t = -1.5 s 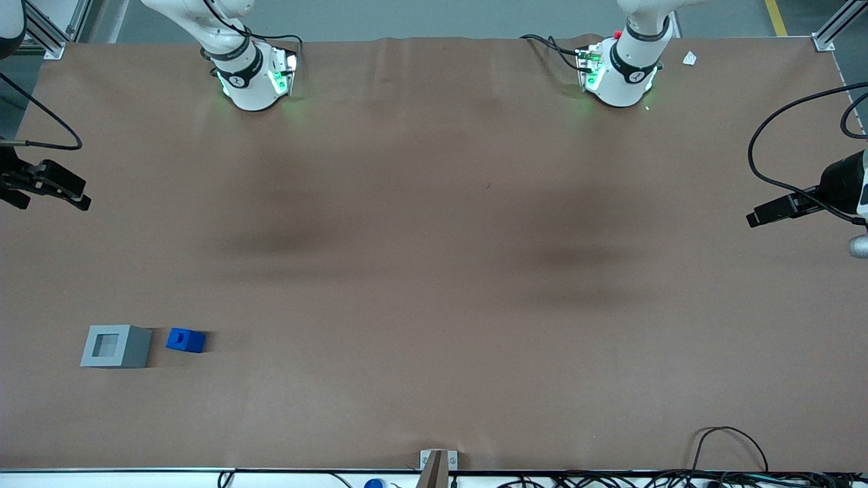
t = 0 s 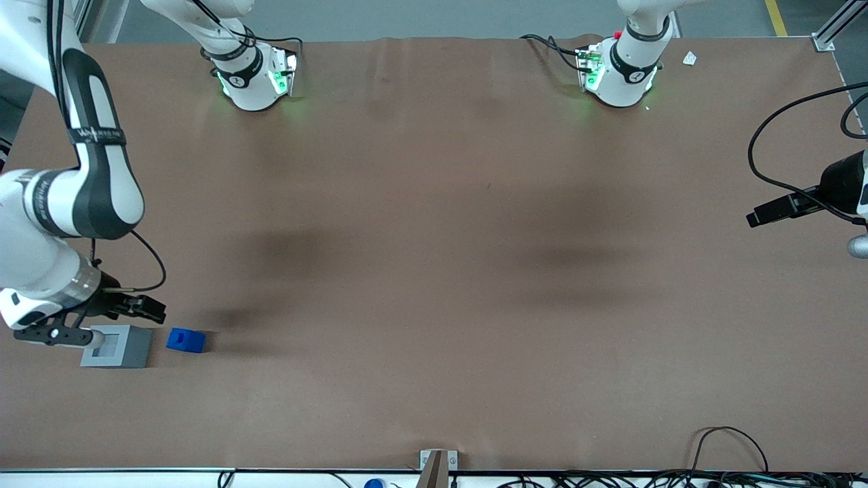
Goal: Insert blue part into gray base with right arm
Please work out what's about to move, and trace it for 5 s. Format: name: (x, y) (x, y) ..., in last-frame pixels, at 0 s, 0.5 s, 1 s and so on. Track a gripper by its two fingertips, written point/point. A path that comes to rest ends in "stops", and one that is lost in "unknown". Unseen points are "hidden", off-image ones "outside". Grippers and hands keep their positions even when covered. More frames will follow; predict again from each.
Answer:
blue part: (186, 340) (186, 340) (186, 340) (186, 340) (186, 341) (183, 341) (175, 341) (168, 340) (139, 339) (108, 337) (94, 339)
gripper: (120, 316)/(162, 319) (143, 326)/(181, 330) (148, 338)/(183, 343) (158, 337)/(192, 344) (166, 339)/(194, 345) (169, 340)/(197, 344) (176, 342)/(196, 343) (162, 340)/(182, 342) (111, 340)/(133, 340) (76, 338)/(98, 337) (80, 341)/(102, 341)

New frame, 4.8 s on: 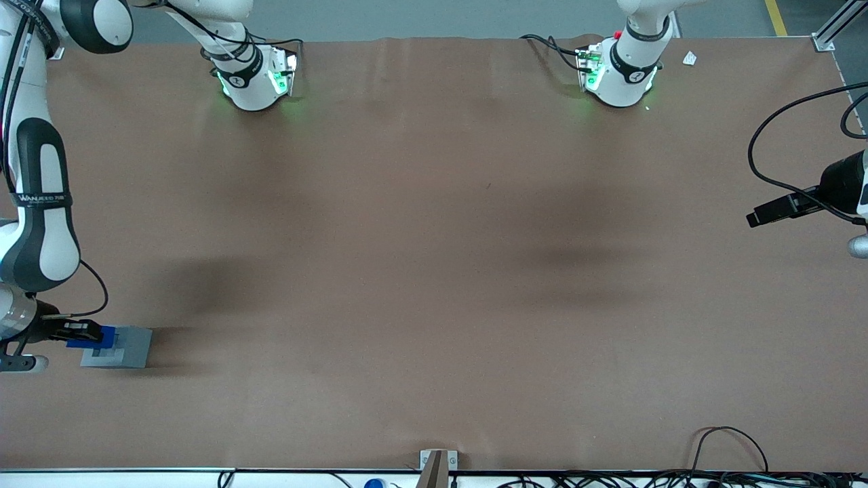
gripper: (78, 339)/(101, 338) (81, 343)/(102, 343) (81, 344)/(102, 345) (85, 345)/(106, 345) (87, 346)/(108, 346) (84, 346)/(113, 347) (78, 337)/(114, 338) (4, 298)/(50, 296) outside/(40, 226) (33, 203)/(93, 203) (30, 206)/(89, 206)

